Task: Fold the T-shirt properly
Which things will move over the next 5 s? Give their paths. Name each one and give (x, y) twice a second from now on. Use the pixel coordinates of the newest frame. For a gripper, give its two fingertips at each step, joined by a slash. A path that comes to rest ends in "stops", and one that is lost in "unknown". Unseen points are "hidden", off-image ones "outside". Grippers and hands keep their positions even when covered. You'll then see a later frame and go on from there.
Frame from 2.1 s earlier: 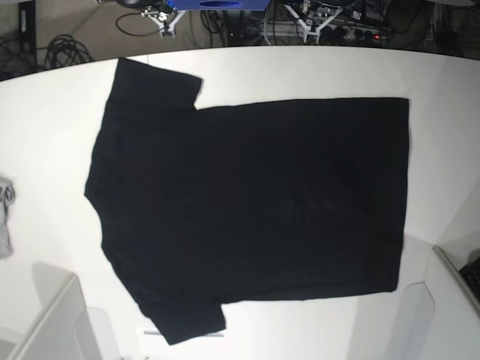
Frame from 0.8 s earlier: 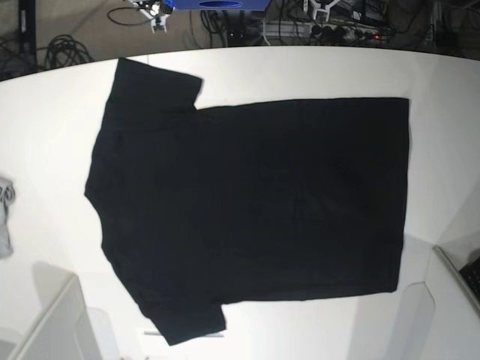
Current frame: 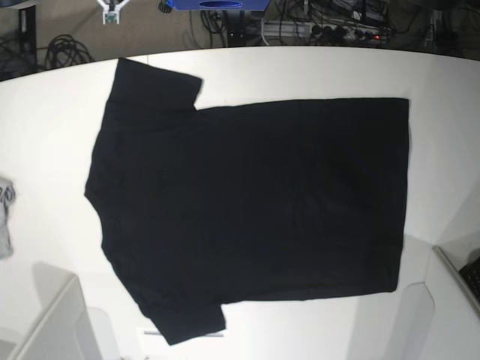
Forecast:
black T-shirt: (242, 199) (242, 199) (242, 199) (242, 199) (242, 199) (242, 199) (242, 199) (242, 199) (243, 193) (245, 182) (245, 178)
robot's left gripper: outside (391, 28)/(391, 28) (414, 55)/(414, 55) (455, 65)/(430, 69) (444, 70)/(424, 75) (450, 88)/(432, 96) (425, 100)/(407, 108) (412, 114)/(396, 124) (389, 116)/(388, 116) (393, 100)/(393, 100) (393, 96)/(393, 96)
robot's right gripper: (121, 2)/(121, 2) (93, 45)/(93, 45) (126, 90)/(126, 90) (111, 110)/(88, 98) (120, 101)/(99, 89) (126, 93)/(116, 87) (122, 91)/(121, 91) (122, 91)/(122, 91) (121, 91)/(121, 90) (115, 74)/(115, 74) (113, 87)/(113, 87)

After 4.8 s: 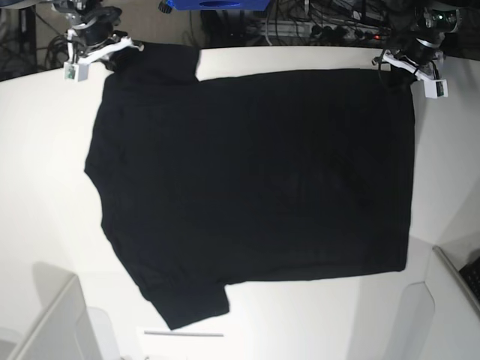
black T-shirt: (245, 177) (245, 178) (245, 181) (246, 194) (247, 205) (249, 208) stops
robot's left gripper: (393, 93)/(393, 93) (393, 106)/(393, 106) (394, 123)/(394, 123) (395, 141)/(395, 141) (396, 156)/(396, 156) (398, 163)/(398, 164) (394, 174)/(394, 174) (391, 188)/(390, 188) (390, 184)/(390, 184) (408, 179)/(386, 193) (434, 133)/(415, 151)
robot's right gripper: (115, 75)/(114, 75) (111, 104)/(111, 104) (109, 124)/(108, 124) (112, 160)/(111, 160) (114, 183)/(113, 183) (119, 197)/(119, 197) (116, 208)/(115, 208) (116, 208)/(115, 208) (127, 217)/(126, 217) (118, 223)/(105, 215) (95, 176)/(83, 159)

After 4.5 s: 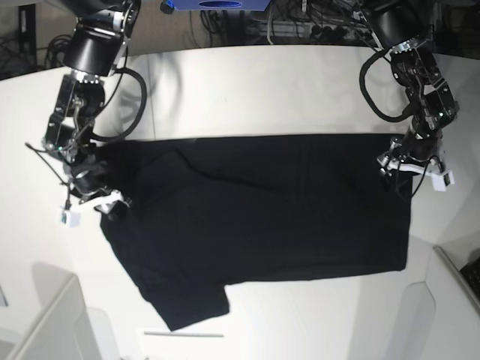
black T-shirt: (249, 211) (249, 211) (249, 211) (249, 211) (248, 211) (246, 204) (244, 181) (245, 158) (245, 145) stops
robot's left gripper: (408, 179)/(386, 193) (434, 133)/(415, 151) (418, 142)/(401, 160) (402, 156)/(401, 158) (401, 156)/(400, 158) (402, 146)/(400, 148) (401, 123)/(400, 124) (403, 99)/(401, 99) (404, 82)/(402, 83) (411, 80)/(396, 87) (460, 73)/(438, 91)
robot's right gripper: (118, 223)/(105, 215) (95, 176)/(83, 159) (103, 168)/(96, 149) (96, 173)/(90, 154) (96, 162)/(95, 161) (92, 152)/(91, 151) (87, 131)/(86, 129) (81, 110)/(80, 108) (83, 90)/(82, 89) (85, 92)/(81, 85) (51, 96)/(44, 81)

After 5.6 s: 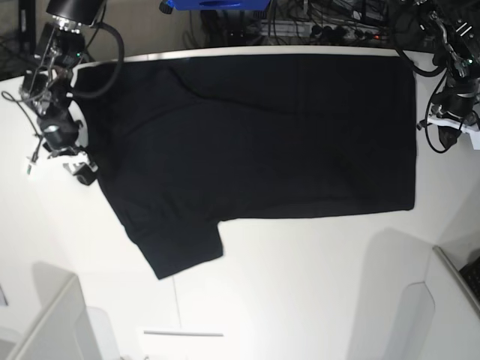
robot's left gripper: (443, 147)/(443, 148) (429, 167)/(429, 167) (431, 165)/(431, 165) (431, 160)/(431, 160) (431, 159)/(431, 160) (438, 167)/(422, 176) (439, 193)/(416, 207) (414, 211)/(390, 221) (406, 210)/(403, 211) (404, 208)/(403, 209) (412, 211)/(411, 212)
robot's right gripper: (83, 185)/(72, 173) (110, 232)/(97, 221) (124, 247)/(109, 237) (132, 251)/(110, 242) (138, 250)/(124, 244) (131, 246)/(131, 245) (132, 246)/(131, 246) (132, 246)/(131, 246) (131, 245)/(131, 245) (143, 252)/(142, 252) (142, 252)/(142, 252)

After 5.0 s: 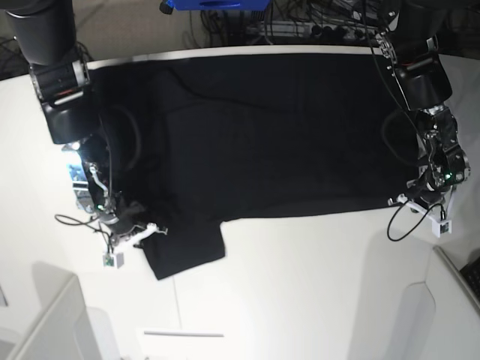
black T-shirt: (246, 143) (245, 143) (245, 140) (244, 133) (242, 126) (242, 120) (242, 116) (242, 112) (244, 108) stops
robot's left gripper: (412, 211)/(411, 212) (408, 222)/(407, 223) (405, 201)/(404, 201) (414, 190)/(413, 190) (414, 175)/(412, 175) (417, 156)/(416, 156) (416, 149)/(415, 149) (423, 141)/(422, 140) (427, 127)/(426, 127) (424, 114)/(423, 114) (423, 107)/(422, 107)
robot's right gripper: (142, 252)/(142, 252) (135, 253)/(134, 253) (119, 238)/(118, 238) (109, 225)/(108, 225) (105, 212)/(105, 212) (99, 195)/(98, 195) (103, 177)/(103, 177) (106, 171)/(106, 171) (90, 150)/(90, 150) (94, 135)/(94, 135) (93, 130)/(93, 130)

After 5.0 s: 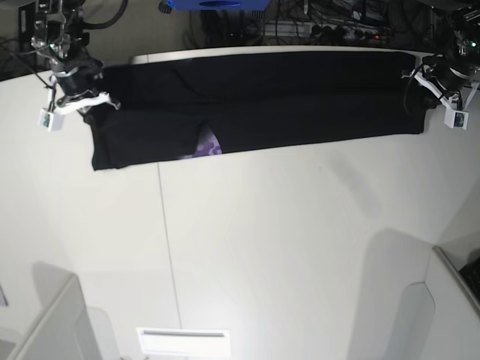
black T-shirt: (246, 105) (246, 105) (246, 106) (245, 109) (245, 110) (247, 122) (250, 147) (252, 152) stops
robot's left gripper: (423, 107)/(422, 107) (435, 110)/(410, 106) (409, 120)/(409, 120) (391, 118)/(391, 118) (389, 118)/(389, 118) (387, 125)/(387, 125) (392, 150)/(392, 150) (396, 159)/(395, 159) (422, 165)/(422, 165) (458, 141)/(425, 149) (429, 140)/(399, 151)
robot's right gripper: (93, 130)/(93, 130) (96, 130)/(83, 123) (100, 171)/(100, 171) (91, 168)/(91, 168) (117, 143)/(117, 143) (116, 148)/(116, 148) (118, 169)/(118, 169) (123, 180)/(123, 180) (124, 189)/(124, 189) (127, 179)/(127, 179) (139, 175)/(139, 175)

